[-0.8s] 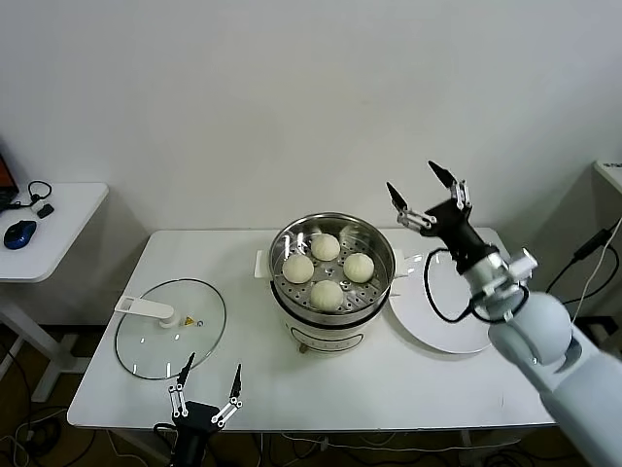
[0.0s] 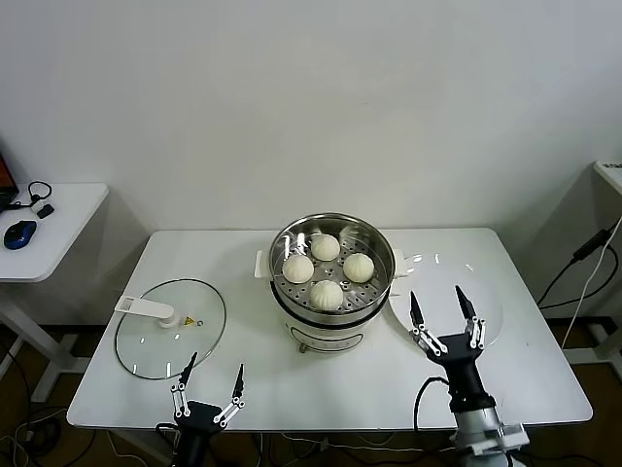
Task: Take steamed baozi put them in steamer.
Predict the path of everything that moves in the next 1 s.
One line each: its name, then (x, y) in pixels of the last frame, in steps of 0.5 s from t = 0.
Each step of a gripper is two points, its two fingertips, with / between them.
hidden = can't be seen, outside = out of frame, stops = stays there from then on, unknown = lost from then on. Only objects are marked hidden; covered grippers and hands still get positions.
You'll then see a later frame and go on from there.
robot's right gripper: (461, 283)/(417, 287) (464, 335)/(421, 336) (461, 359)/(420, 358)

